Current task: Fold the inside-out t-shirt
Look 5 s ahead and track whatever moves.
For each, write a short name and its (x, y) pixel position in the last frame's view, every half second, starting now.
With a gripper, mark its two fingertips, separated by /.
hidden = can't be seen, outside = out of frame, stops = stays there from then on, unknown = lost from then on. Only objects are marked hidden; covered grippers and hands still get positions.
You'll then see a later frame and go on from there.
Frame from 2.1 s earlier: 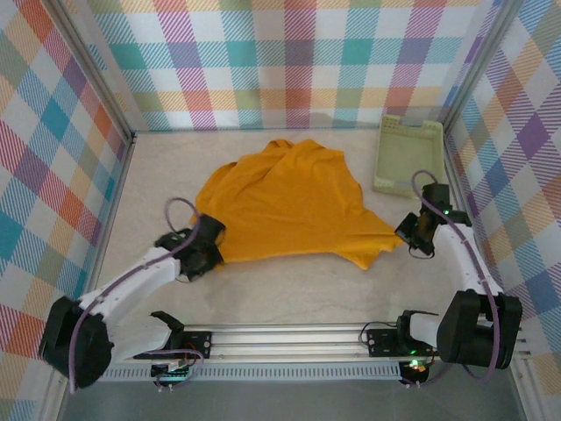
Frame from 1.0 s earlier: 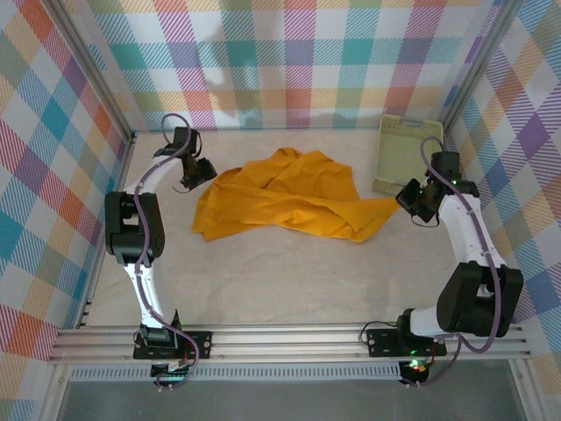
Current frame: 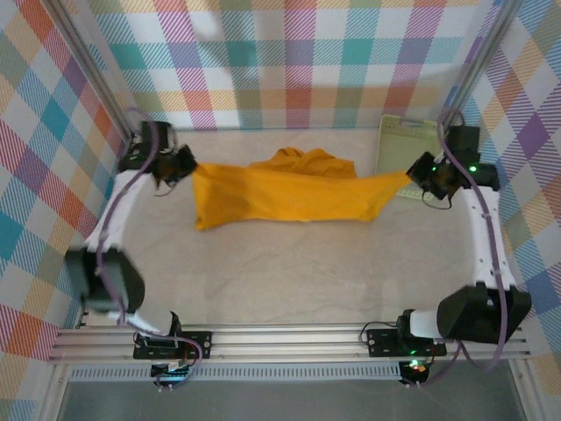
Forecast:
orange t-shirt: (291, 189) (289, 167) (285, 184) (283, 192) (282, 199) (280, 207) (282, 218) (282, 218) (284, 222) stops
robot's left gripper: (191, 166)/(192, 166) (119, 138)/(120, 137) (159, 110)/(160, 109) (121, 50)/(121, 49) (169, 170)/(170, 169) (179, 248)/(179, 248) (160, 273)/(170, 254) (202, 233)/(218, 220) (210, 252)/(228, 240) (184, 187)/(205, 172) (187, 178)/(205, 168)
robot's right gripper: (416, 175)/(416, 176) (479, 122)/(479, 122) (426, 80)/(426, 80) (431, 31)/(431, 31) (381, 170)/(382, 171) (386, 254)/(386, 255) (395, 254)/(410, 272) (348, 236)/(369, 243) (336, 259)/(356, 261) (336, 234)/(357, 239) (319, 187)/(339, 190)

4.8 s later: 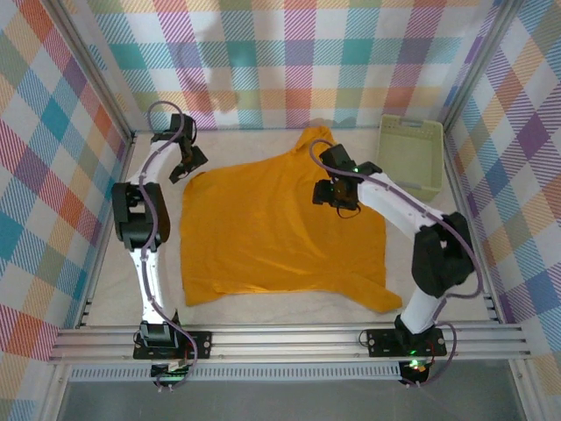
orange t-shirt: (285, 225) (285, 225) (286, 229) (281, 250) (283, 252) (283, 252) (283, 252) (288, 255) (289, 261) stops
robot's left gripper: (179, 176)/(198, 163) (195, 176)/(208, 169) (196, 176)/(197, 176) (186, 177)/(187, 177) (200, 212)/(201, 212) (203, 220)/(203, 219) (198, 220)/(200, 219) (199, 228)/(200, 227) (195, 271)/(202, 263) (203, 267)/(220, 263) (198, 266)/(211, 265)
robot's right gripper: (321, 198)/(342, 201) (314, 180)/(333, 182) (325, 199)/(341, 201) (328, 226)/(344, 229) (312, 154)/(327, 155) (307, 157)/(321, 156) (315, 160)/(317, 160) (343, 143)/(343, 143) (376, 230)/(377, 230) (378, 229)/(379, 229) (394, 228)/(394, 228)

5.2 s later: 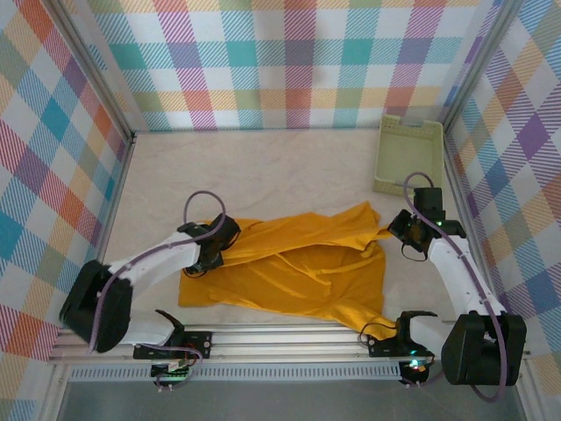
orange t-shirt: (290, 264) (290, 264) (292, 263) (290, 257) (290, 258) (290, 260) (290, 260) (290, 249) (288, 236) (283, 228) (279, 219)
robot's left gripper: (193, 263)/(202, 261) (192, 267)/(195, 266) (194, 235)/(195, 235) (193, 186)/(194, 186) (192, 211)/(201, 203) (196, 225)/(211, 216) (200, 219)/(203, 218) (189, 189)/(190, 189) (193, 149)/(194, 149) (183, 159)/(183, 159) (164, 161)/(165, 161)
robot's right gripper: (399, 229)/(400, 229) (400, 230)/(400, 231) (405, 223)/(405, 223) (402, 208)/(403, 209) (396, 205)/(397, 205) (395, 205)/(396, 206) (395, 208)/(395, 208) (399, 184)/(400, 184) (388, 138)/(389, 138) (370, 116)/(371, 116) (358, 112)/(359, 112)

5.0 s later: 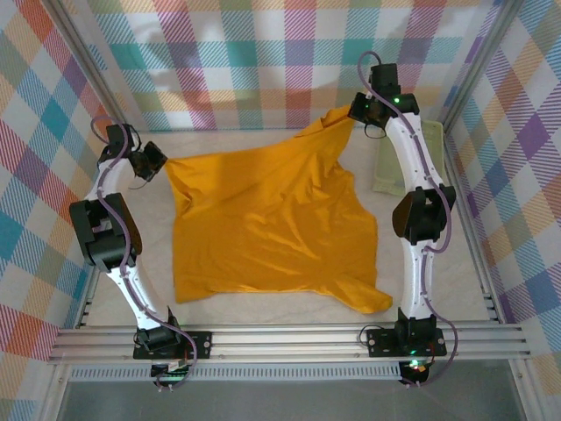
orange t-shirt: (279, 219) (279, 227) (279, 235) (279, 243) (278, 227) (277, 221) (276, 232) (276, 237) (277, 239) (276, 238) (271, 236)
robot's left gripper: (164, 161)/(165, 160) (169, 182)/(169, 182) (167, 207)/(167, 206) (171, 217)/(171, 217) (160, 158)/(161, 158) (165, 168)/(165, 168) (163, 187)/(163, 186) (168, 230)/(171, 224) (164, 191)/(175, 178) (178, 207)/(186, 197) (171, 206)/(179, 191)
robot's right gripper: (358, 112)/(359, 112) (358, 151)/(358, 151) (367, 205)/(367, 206) (364, 216)/(365, 216) (349, 95)/(350, 95) (344, 124)/(345, 124) (352, 171)/(353, 171) (353, 216)/(358, 218) (333, 174)/(347, 178) (324, 181)/(336, 185) (336, 179)/(346, 183)

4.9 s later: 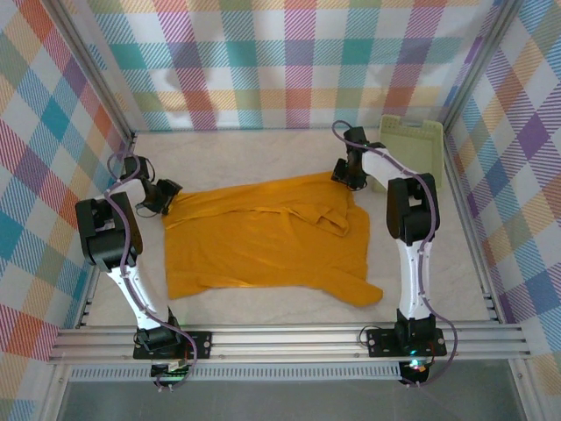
orange t-shirt: (272, 237) (269, 235) (269, 235) (269, 235) (268, 234) (267, 234) (267, 233) (268, 227) (265, 218) (263, 211) (261, 209)
robot's left gripper: (171, 206)/(178, 193) (163, 203)/(179, 182) (182, 277)/(203, 258) (178, 283)/(199, 264) (170, 288)/(191, 267) (169, 296)/(184, 280) (178, 290)/(183, 285) (180, 261)/(180, 261) (169, 233)/(170, 232) (173, 224)/(173, 223) (156, 223)/(166, 211)
robot's right gripper: (337, 180)/(346, 184) (337, 184)/(351, 187) (359, 265)/(375, 268) (369, 285)/(385, 291) (359, 283)/(368, 287) (353, 271)/(357, 272) (359, 263)/(363, 264) (363, 237)/(364, 237) (351, 175)/(352, 175) (341, 162)/(341, 162) (334, 159)/(348, 163)

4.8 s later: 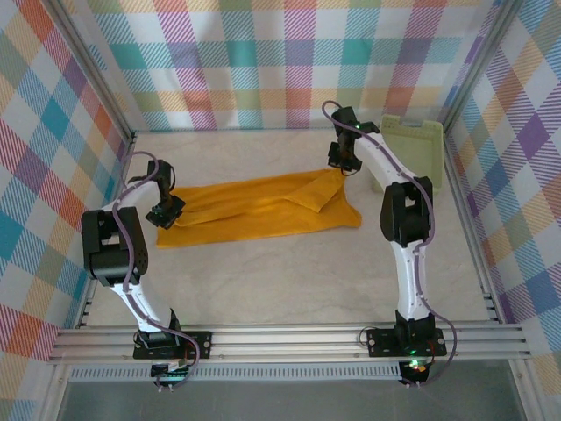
orange t-shirt: (261, 209) (261, 209) (262, 210) (281, 222) (289, 225) (288, 225) (286, 224) (280, 223) (275, 225) (279, 230) (287, 231)
robot's left gripper: (169, 223)/(173, 219) (152, 210)/(166, 196) (191, 226)/(205, 216) (208, 246)/(225, 233) (198, 238)/(215, 226) (174, 218)/(184, 207) (209, 224)/(225, 214) (195, 231)/(209, 219) (194, 232)/(209, 221) (189, 246)/(206, 232) (173, 248)/(192, 233)
robot's right gripper: (339, 165)/(343, 166) (331, 168)/(346, 172) (310, 197)/(324, 199) (339, 206)/(352, 212) (344, 210)/(358, 217) (348, 209)/(363, 215) (355, 203)/(380, 212) (346, 203)/(372, 211) (340, 207)/(356, 211) (345, 213)/(347, 213) (355, 197)/(357, 197)

